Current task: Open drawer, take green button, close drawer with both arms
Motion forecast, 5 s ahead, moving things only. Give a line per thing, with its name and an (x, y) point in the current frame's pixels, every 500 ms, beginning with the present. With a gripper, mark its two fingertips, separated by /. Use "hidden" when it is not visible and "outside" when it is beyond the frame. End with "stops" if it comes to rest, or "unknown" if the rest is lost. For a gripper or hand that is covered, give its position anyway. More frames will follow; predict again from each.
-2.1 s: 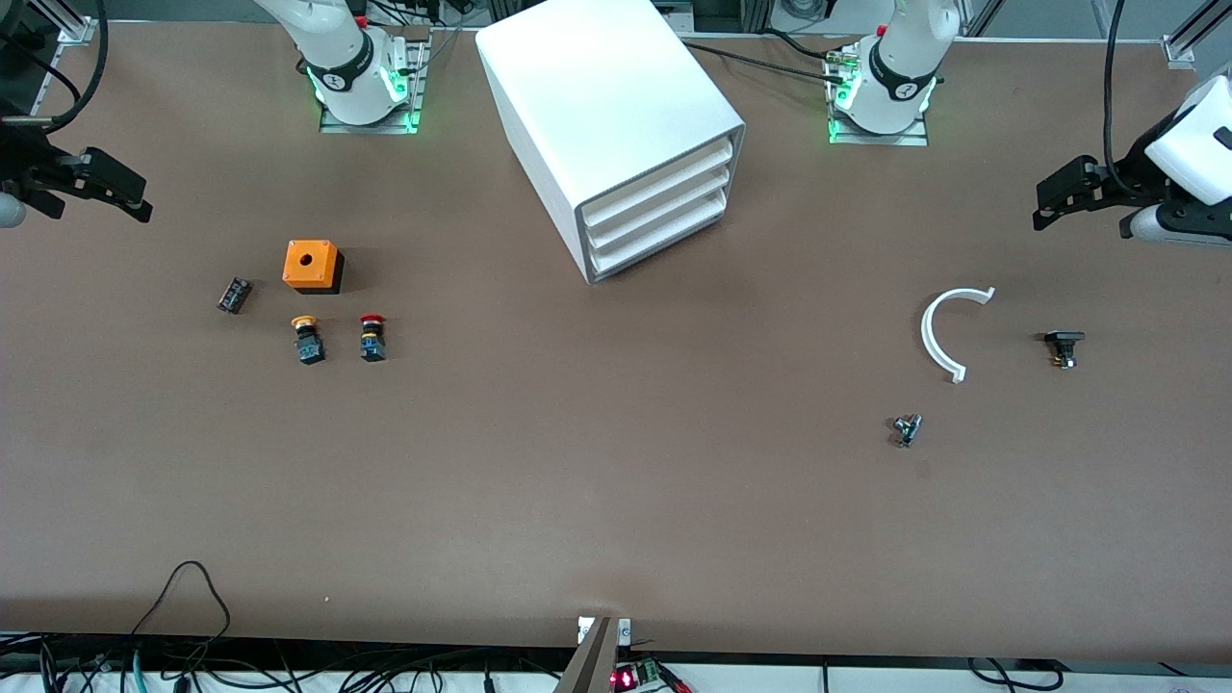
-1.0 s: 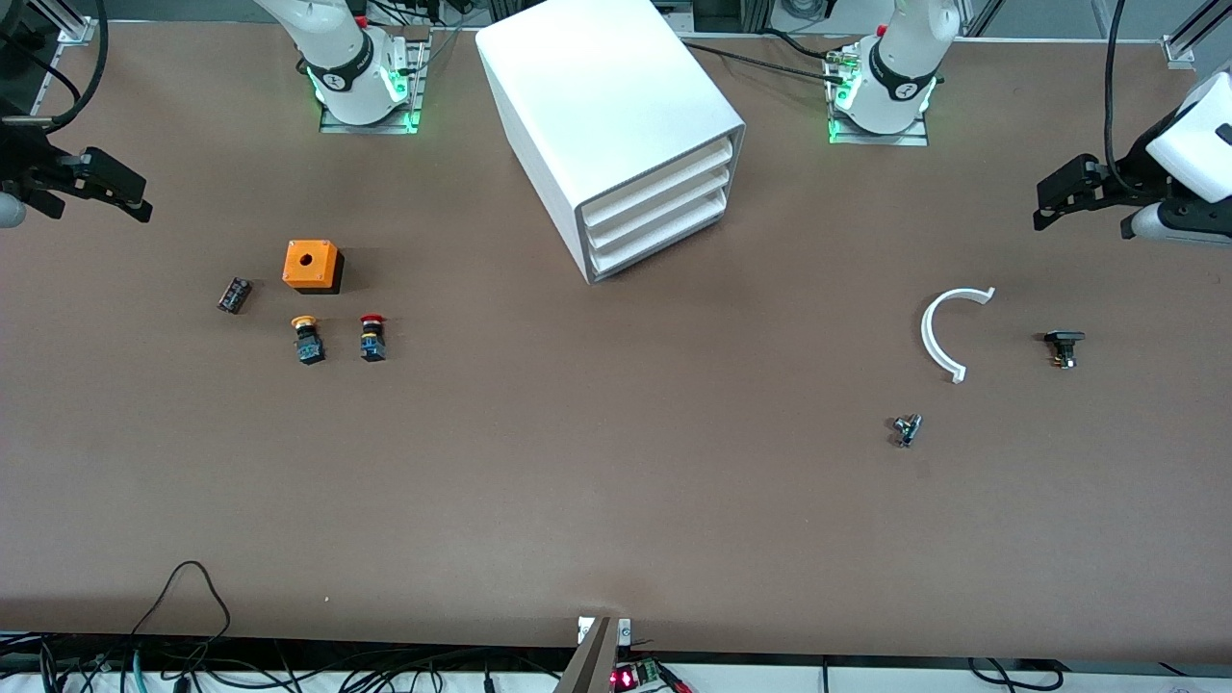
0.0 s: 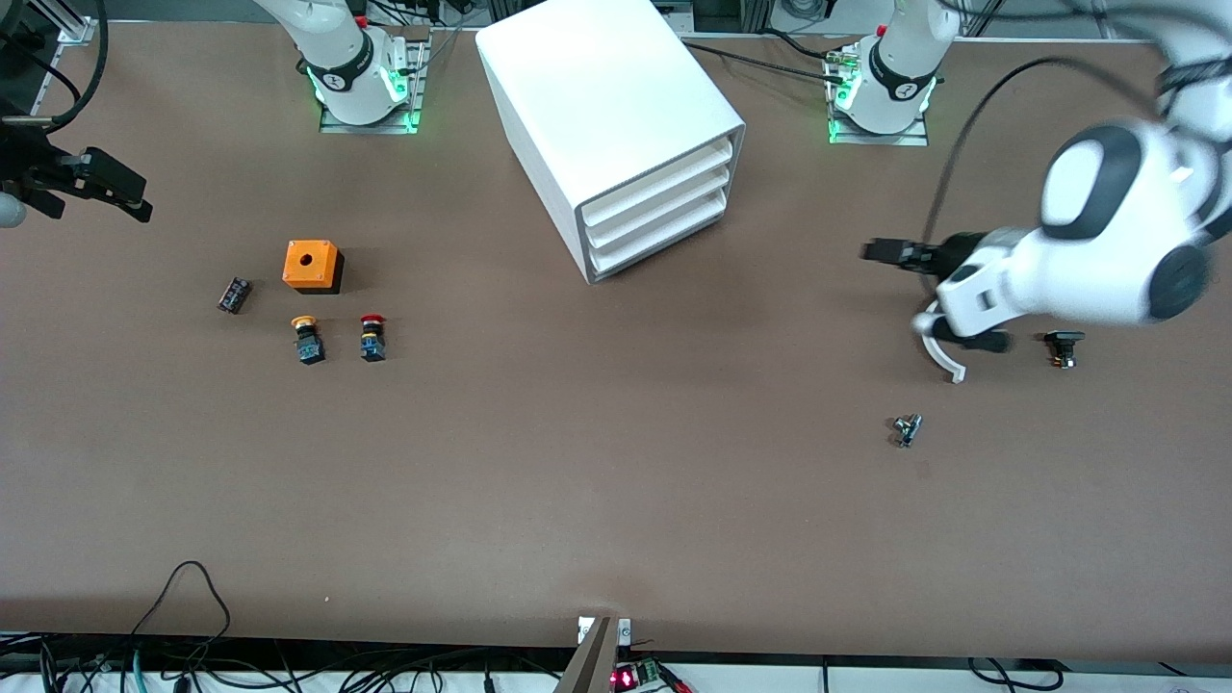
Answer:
white drawer: (626, 189) (626, 189) (626, 189) (629, 194) (646, 219) (671, 257) (680, 270) stops
green push button: hidden hidden hidden hidden (658, 233) (680, 264) (687, 277) stops
robot's left gripper: (858, 250)/(905, 263) (727, 231)/(753, 244) (678, 210)/(701, 224) (675, 208)/(689, 216) (689, 236)/(693, 239) (731, 308)/(742, 312) (812, 348)/(838, 361) (962, 302)/(1009, 330) (1058, 233)/(1132, 244) (1045, 231)/(1120, 234) (1037, 231)/(1113, 234)
robot's right gripper: (64, 211)/(144, 215) (64, 211)/(145, 215) (65, 212)/(145, 216) (68, 218)/(148, 222) (85, 227)/(164, 230) (137, 242)/(209, 239) (284, 278)/(351, 260) (432, 288)/(488, 250) (587, 292)/(617, 235) (666, 305)/(680, 249) (682, 294)/(688, 241)

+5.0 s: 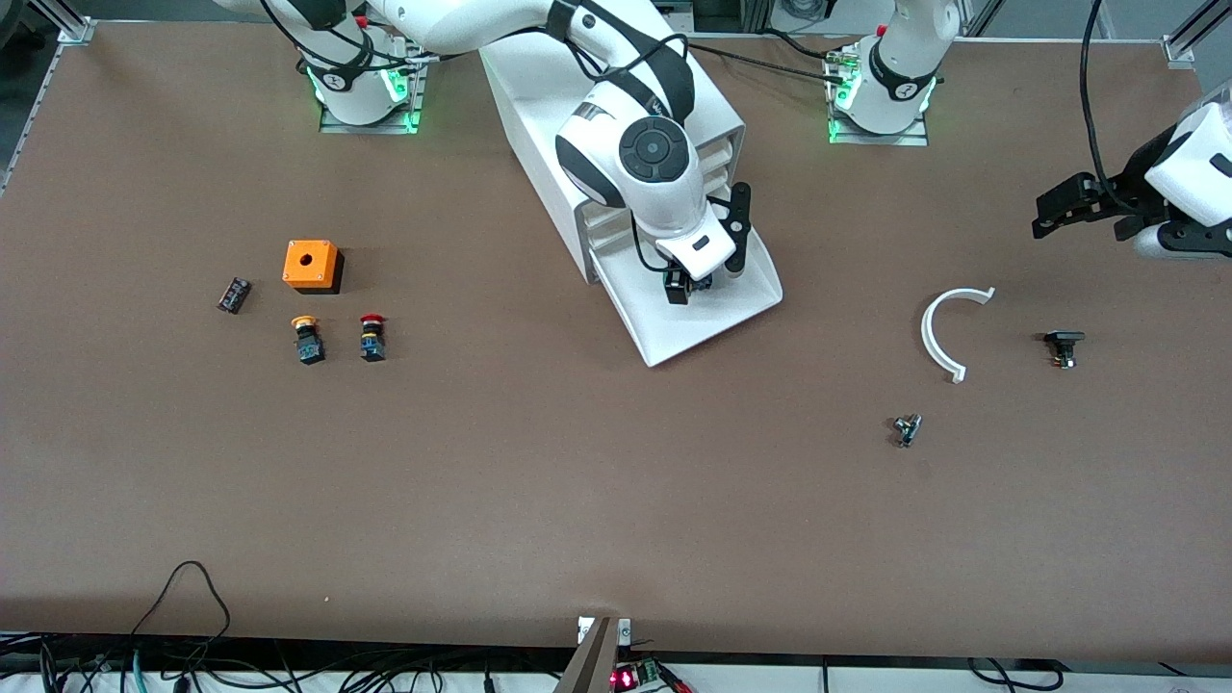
white drawer: (680, 270) (680, 270) (680, 270) (680, 270) (680, 270) (680, 270) (680, 270) (680, 270) (680, 270) (672, 257) (639, 208)
green push button: (687, 277) (687, 277) (687, 277) (687, 277) (690, 277) (687, 281) (598, 322) (520, 319) (457, 339) (447, 337) (447, 337)
robot's left gripper: (1037, 231)/(1113, 234) (1037, 234)/(1113, 236) (1037, 238)/(1112, 240) (1038, 238)/(1113, 241) (1039, 242)/(1114, 244) (1041, 243)/(1116, 245) (1000, 269)/(1068, 272) (861, 340)/(917, 328) (754, 356)/(801, 338) (720, 326)/(767, 312) (680, 270)/(728, 264)
robot's right gripper: (682, 294)/(689, 241) (683, 299)/(684, 248) (684, 301)/(684, 252) (689, 293)/(688, 264) (691, 292)/(690, 270) (696, 293)/(696, 269) (585, 340)/(602, 318) (488, 345)/(512, 334) (429, 353)/(453, 350) (431, 341)/(453, 341) (394, 338)/(449, 339)

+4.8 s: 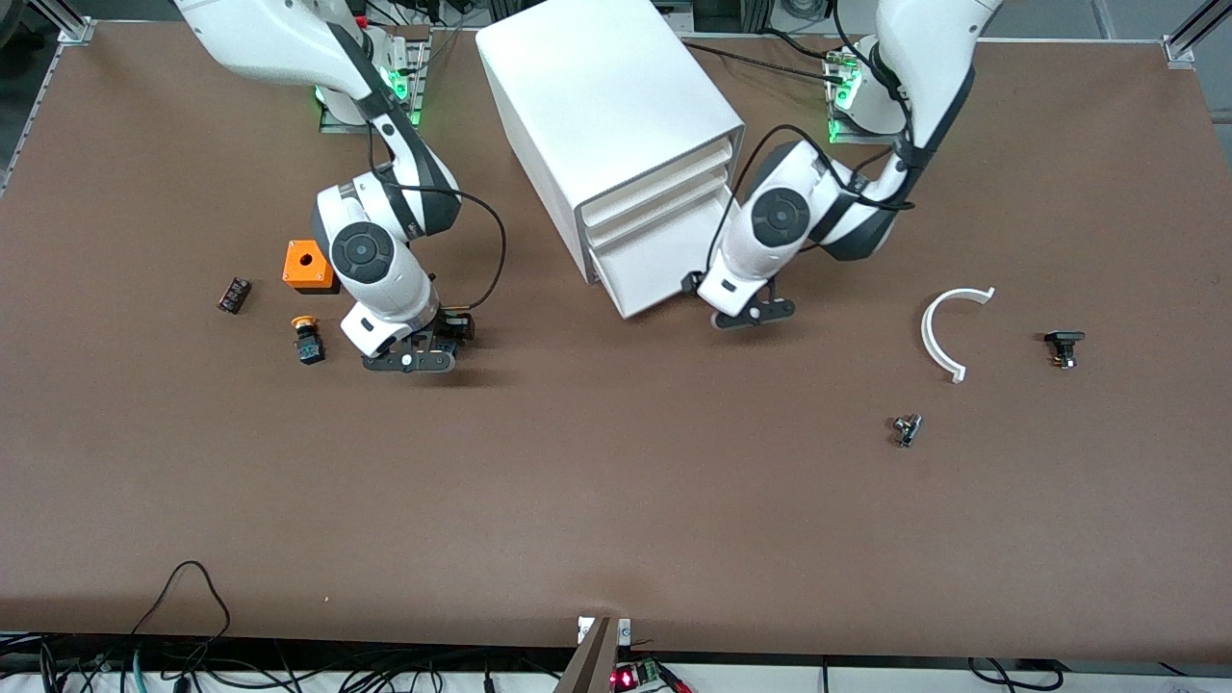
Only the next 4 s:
white drawer: (651, 223) (626, 190) stops
robot's left gripper: (696, 293)/(744, 284) (669, 256)/(717, 252) (662, 247)/(710, 246) (731, 316)/(782, 306) (877, 279)/(945, 283) (1022, 225)/(1101, 239) (1026, 223)/(1106, 238) (1021, 222)/(1101, 238) (1009, 223)/(1088, 240)
robot's right gripper: (417, 342)/(457, 342) (364, 330)/(426, 334) (239, 302)/(313, 318) (105, 279)/(185, 286) (110, 250)/(187, 258) (107, 231)/(181, 236) (95, 233)/(170, 236) (73, 219)/(150, 223) (71, 208)/(149, 211)

